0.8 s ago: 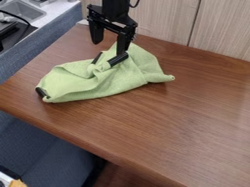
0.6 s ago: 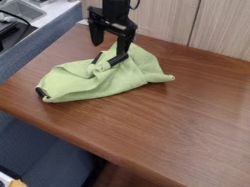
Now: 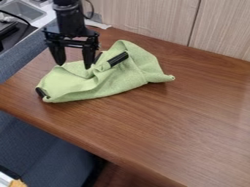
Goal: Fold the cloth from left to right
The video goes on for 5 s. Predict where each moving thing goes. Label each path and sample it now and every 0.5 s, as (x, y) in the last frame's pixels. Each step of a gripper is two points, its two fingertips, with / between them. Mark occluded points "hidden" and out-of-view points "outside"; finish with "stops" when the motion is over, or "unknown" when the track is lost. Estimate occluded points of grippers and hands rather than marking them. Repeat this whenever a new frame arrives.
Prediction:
light green cloth: (105, 75) (105, 75) (105, 75) (105, 75) (105, 75) (111, 72) (119, 66) (130, 61) (136, 62) (134, 64) (130, 65)
black robot gripper: (61, 65)/(87, 69) (33, 79)/(63, 78) (25, 98)/(56, 92) (35, 105)/(53, 100) (43, 103)/(50, 101) (55, 81)/(63, 79) (92, 55)/(101, 55) (127, 53)/(135, 54) (141, 70)/(148, 73) (139, 73)/(148, 76) (132, 72)/(151, 77)

